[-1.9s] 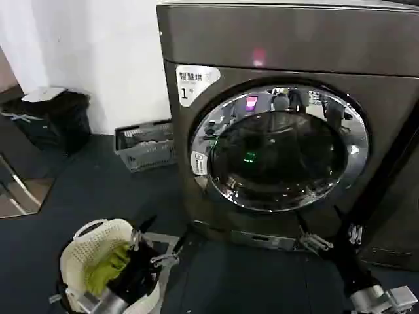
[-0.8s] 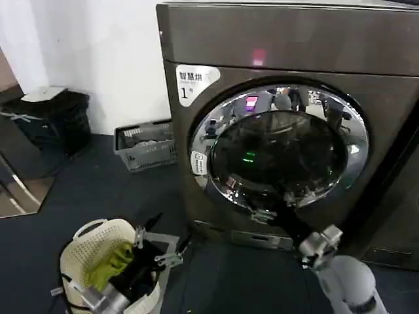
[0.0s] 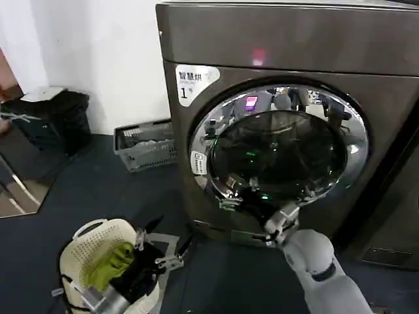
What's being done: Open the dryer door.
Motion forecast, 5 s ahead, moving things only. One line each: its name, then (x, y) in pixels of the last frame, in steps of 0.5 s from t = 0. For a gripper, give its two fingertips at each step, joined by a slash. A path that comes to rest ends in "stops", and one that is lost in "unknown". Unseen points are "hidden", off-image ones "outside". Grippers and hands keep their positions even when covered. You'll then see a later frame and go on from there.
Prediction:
round chrome-rimmed dryer door: (279, 149) (279, 149) (279, 148) (278, 147) (278, 145) (278, 145) (279, 145) (274, 151) (273, 158) (276, 166) (280, 171)
robot's left gripper: (163, 215)/(187, 229) (164, 216)/(188, 231) (165, 217)/(188, 232) (165, 218)/(189, 233) (165, 217)/(189, 232) (165, 217)/(189, 232) (165, 217)/(189, 232) (165, 217)/(189, 231) (155, 211)/(180, 224) (145, 205)/(170, 217) (140, 198)/(165, 210)
robot's right gripper: (209, 177)/(229, 164) (195, 175)/(214, 163) (187, 170)/(206, 158) (178, 164)/(198, 152) (174, 163)/(193, 150) (176, 159)/(195, 148) (176, 160)/(196, 148) (170, 169)/(190, 154) (172, 189)/(189, 170) (183, 209)/(197, 185) (196, 230)/(205, 201)

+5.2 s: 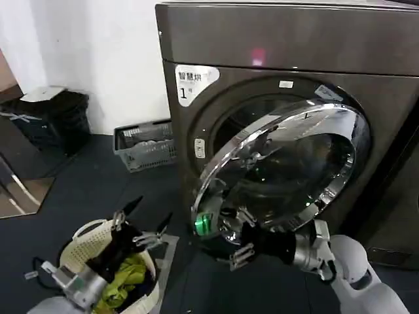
round chrome-rimmed dryer door: (281, 173) (284, 178) (288, 183) (291, 188) (294, 191) (297, 194) (306, 200) (328, 213) (367, 230) (386, 229) (397, 226)
robot's left gripper: (140, 196)/(165, 209) (138, 191)/(163, 203) (139, 183)/(163, 195) (155, 169)/(176, 183) (193, 180)/(211, 198) (218, 190)/(234, 212) (233, 196)/(249, 221) (261, 208)/(277, 236) (297, 224)/(313, 254) (331, 228)/(347, 260) (363, 231)/(380, 265)
robot's right gripper: (202, 236)/(209, 206) (214, 254)/(218, 220) (231, 276)/(229, 238) (244, 294)/(238, 252) (259, 288)/(256, 249) (300, 254)/(304, 224) (380, 229)/(394, 206) outside outside outside outside

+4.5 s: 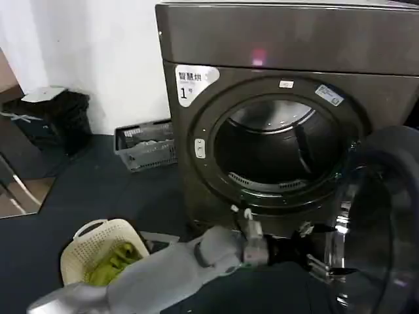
round chrome-rimmed dryer door: (386, 229) (397, 226) (407, 223) (410, 220) (414, 214) (416, 209) stops
robot's left gripper: (331, 228)/(347, 260) (363, 231)/(380, 265) (388, 227)/(409, 260) (399, 224)/(418, 258) (376, 209)/(394, 237) (372, 207)/(390, 234) (415, 216)/outside (380, 209)/(400, 244) (326, 210)/(339, 245) (253, 212)/(259, 242) (186, 210)/(190, 235)

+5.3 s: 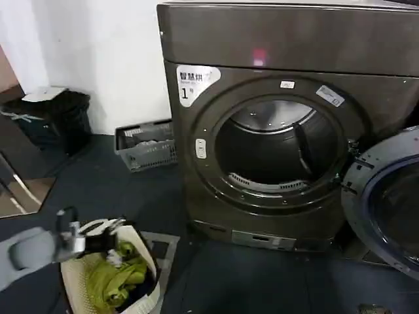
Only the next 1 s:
robot's left gripper: (147, 223)/(148, 248) (108, 233)/(108, 258) (100, 239)/(100, 265)

